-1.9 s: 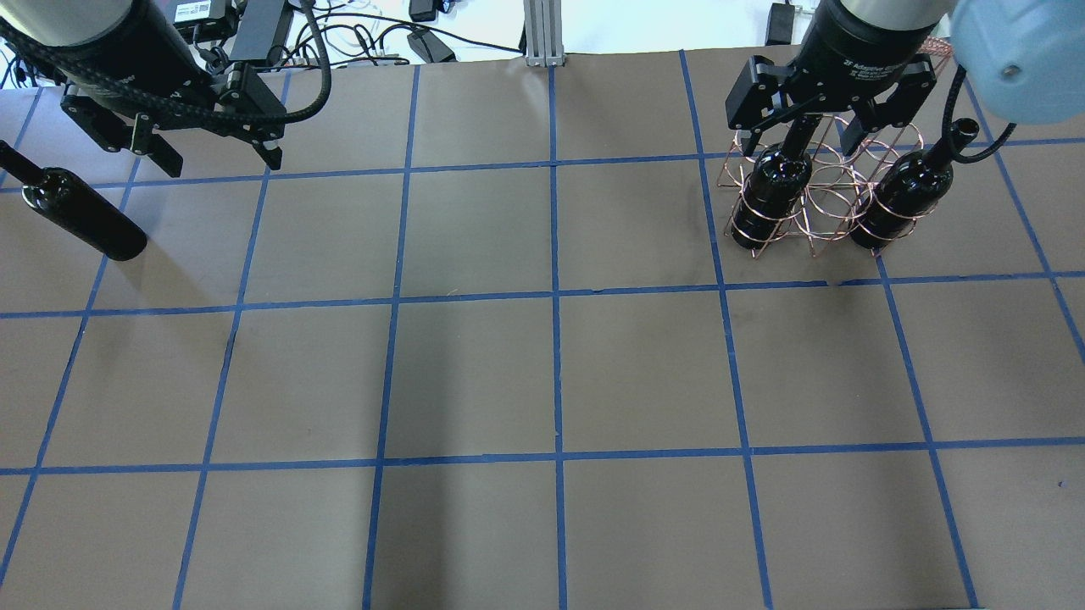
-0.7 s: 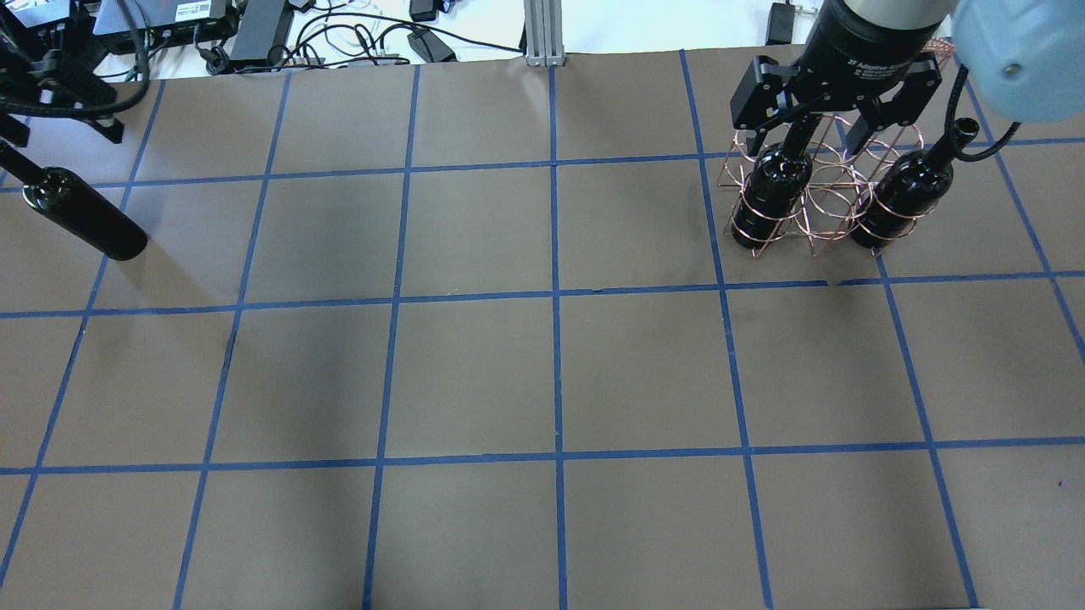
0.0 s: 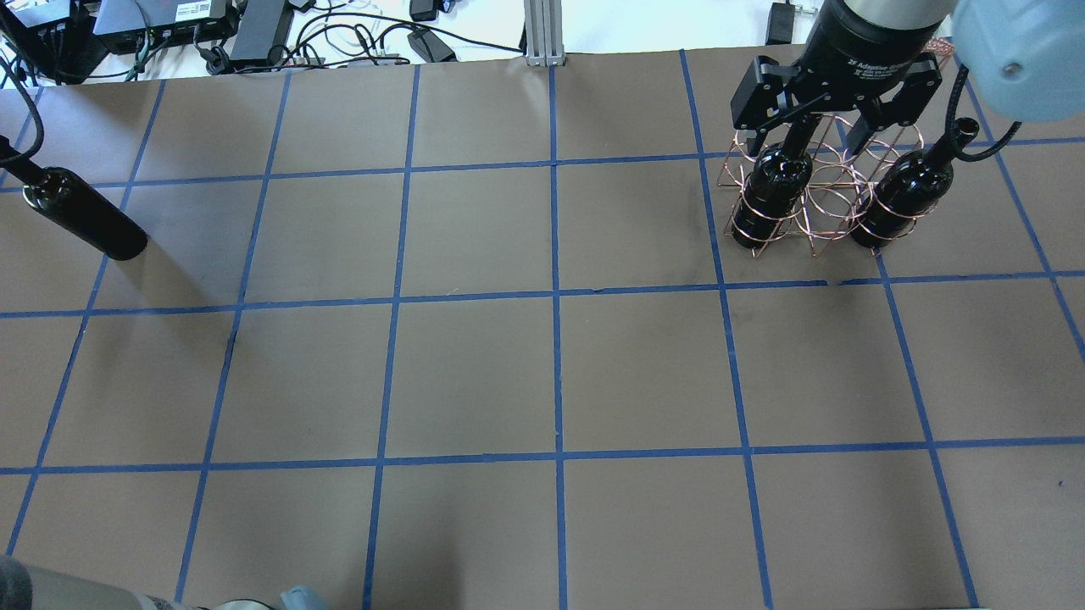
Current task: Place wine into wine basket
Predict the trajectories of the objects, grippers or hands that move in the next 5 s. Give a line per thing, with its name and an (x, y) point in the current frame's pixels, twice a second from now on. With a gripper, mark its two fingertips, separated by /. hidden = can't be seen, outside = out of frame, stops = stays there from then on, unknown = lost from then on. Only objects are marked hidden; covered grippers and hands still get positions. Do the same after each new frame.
dark wine bottle: (78, 208) (78, 208) (78, 208) (78, 208) (78, 208) (78, 208) (135, 203) (192, 198) (252, 227) (312, 267) (342, 302)
robot's left gripper: outside/(1, 146) outside/(23, 153) outside/(38, 156) outside/(43, 155) outside/(44, 155) (15, 159)/(36, 157) (32, 135)/(55, 134) (120, 126)/(144, 122) (231, 164)/(257, 157) (293, 195)/(319, 185) (295, 249)/(320, 235)

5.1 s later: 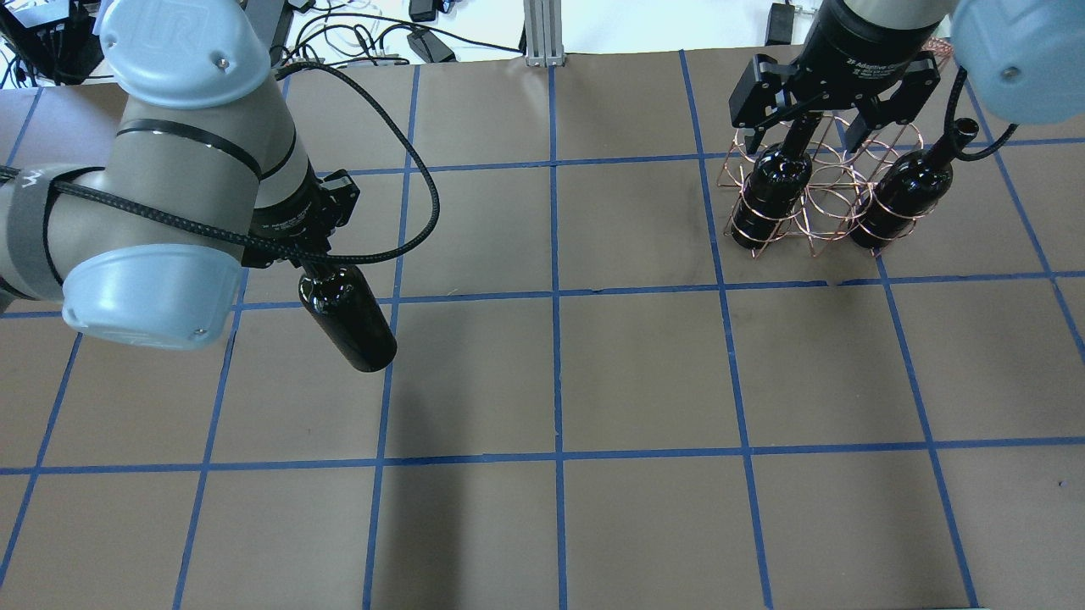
dark wine bottle: (344, 310) (354, 332) (361, 339) (368, 342) (377, 346) (380, 352) (379, 353) (378, 355) (376, 368) (376, 382) (381, 378)
robot's left gripper: (297, 257)/(321, 243) (306, 285)/(328, 269) (315, 293)/(336, 276) (322, 296)/(344, 280) (333, 300)/(354, 285) (337, 307)/(358, 292) (336, 308)/(357, 293) (336, 309)/(357, 294) (332, 311)/(360, 291) (321, 314)/(368, 282) (306, 293)/(368, 262)

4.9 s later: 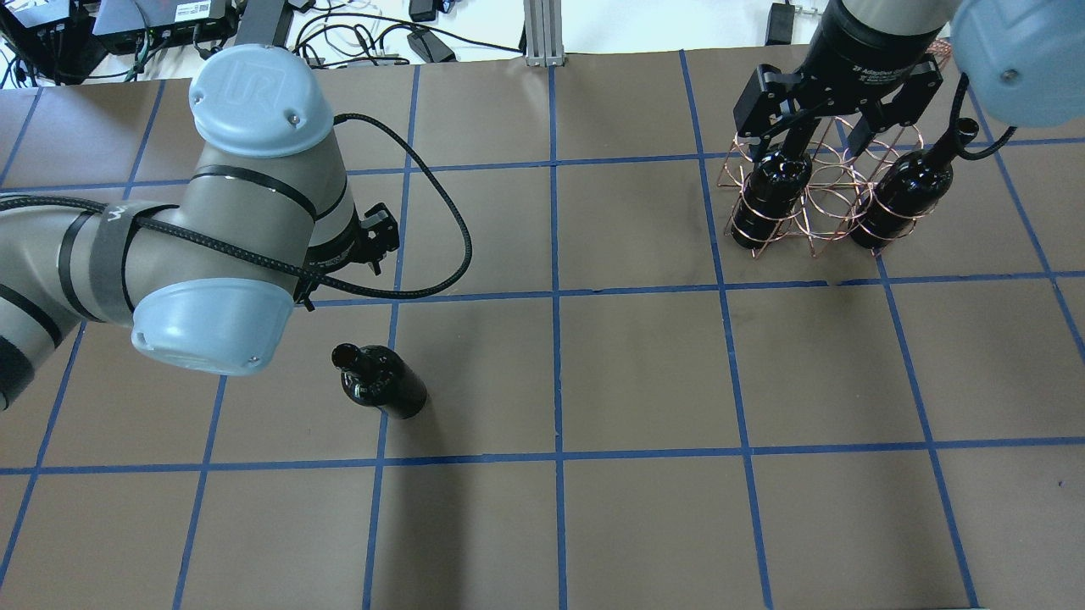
robot's left gripper: (312, 301)/(370, 268) (258, 250)/(332, 226) (159, 187)/(241, 179) (208, 150)/(286, 149) (217, 154)/(297, 160) (153, 155)/(235, 159) (63, 174)/(145, 175) (53, 182)/(135, 183) stops
robot's right gripper: (758, 153)/(850, 148) (755, 154)/(846, 148) (740, 159)/(829, 153) (621, 179)/(708, 173) (506, 229)/(592, 220) (502, 254)/(587, 242) (427, 277)/(512, 264) (364, 318)/(449, 313) (311, 328)/(397, 324) (311, 327)/(392, 322) (324, 324)/(395, 316)

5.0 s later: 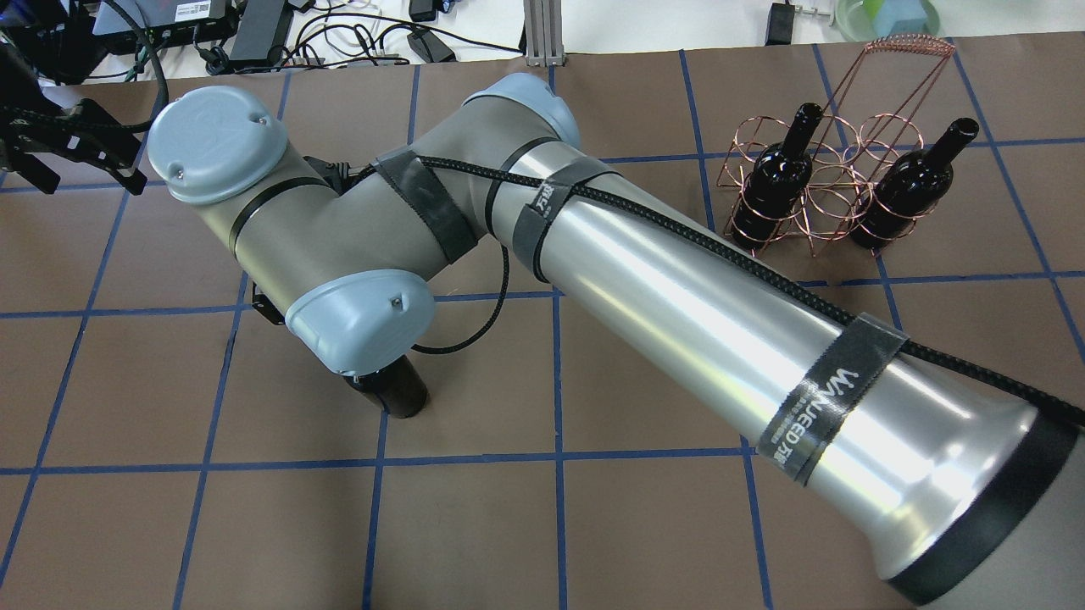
dark wine bottle: (380, 369) (380, 369) (380, 369) (380, 369) (379, 371) (376, 373) (383, 370) (401, 359) (419, 348) (530, 290) (647, 245)
robot's right gripper: (324, 324)/(395, 316) (338, 324)/(390, 318) (342, 330)/(391, 324) (342, 337)/(392, 331) (348, 344)/(391, 338) (352, 346)/(379, 343) (344, 351)/(372, 348) (350, 346)/(378, 342) (404, 310)/(432, 304) (508, 249)/(535, 241) (636, 190)/(665, 181)

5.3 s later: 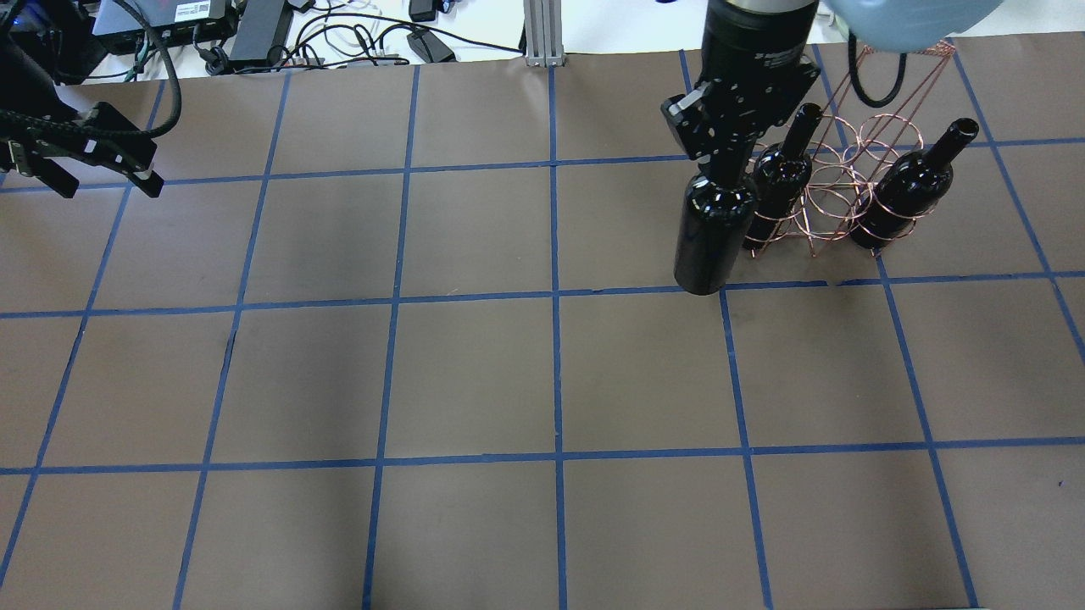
dark wine bottle: (714, 227) (811, 205) (880, 182) (890, 160) (897, 141) (886, 141) (874, 147) (867, 153) (860, 157) (855, 168) (850, 175)
robot's left gripper: (76, 191)/(155, 190) (83, 190)/(162, 187) (84, 188)/(163, 186) (118, 182)/(199, 180) (159, 181)/(243, 175) (254, 176)/(338, 166) (292, 185)/(376, 175) (269, 176)/(356, 168) (251, 170)/(339, 160) stops
robot's right gripper: (705, 173)/(734, 162) (832, 142)/(861, 128) (937, 120)/(964, 105) (947, 97)/(973, 82) (920, 86)/(945, 72) (906, 85)/(930, 72) (898, 94)/(921, 81) (889, 98)/(911, 86) (881, 105)/(902, 94) (875, 114)/(896, 103) (869, 128)/(889, 117)

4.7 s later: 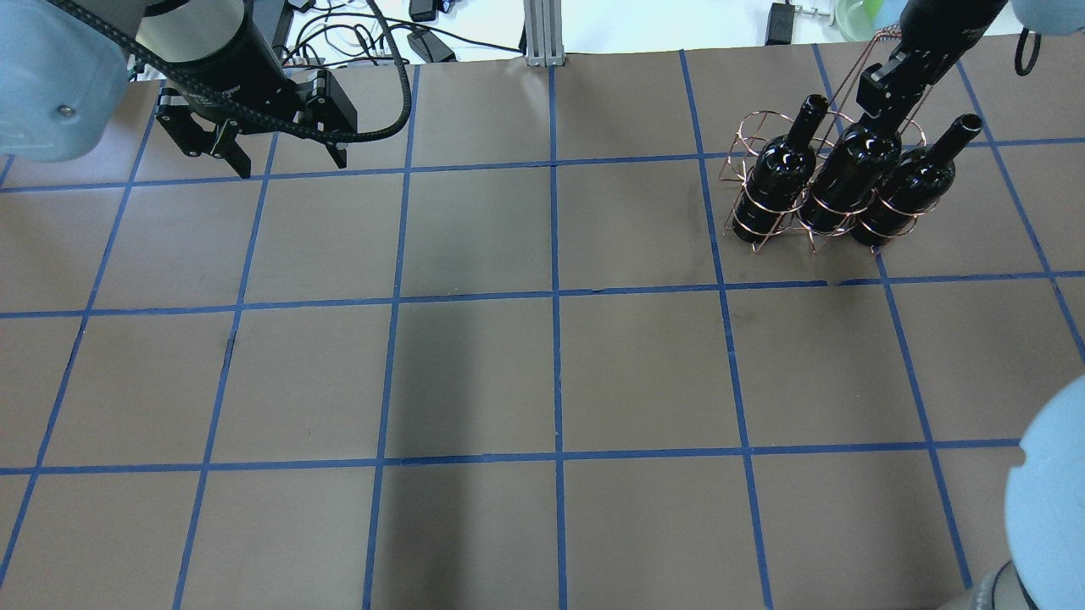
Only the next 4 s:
robot's right gripper: (872, 121)/(893, 111) (867, 131)/(887, 121) (860, 142)/(881, 132) (855, 145)/(898, 125) (872, 133)/(939, 100) (896, 113)/(986, 88) (838, 130)/(937, 120) (795, 160)/(894, 149) (785, 163)/(882, 153)

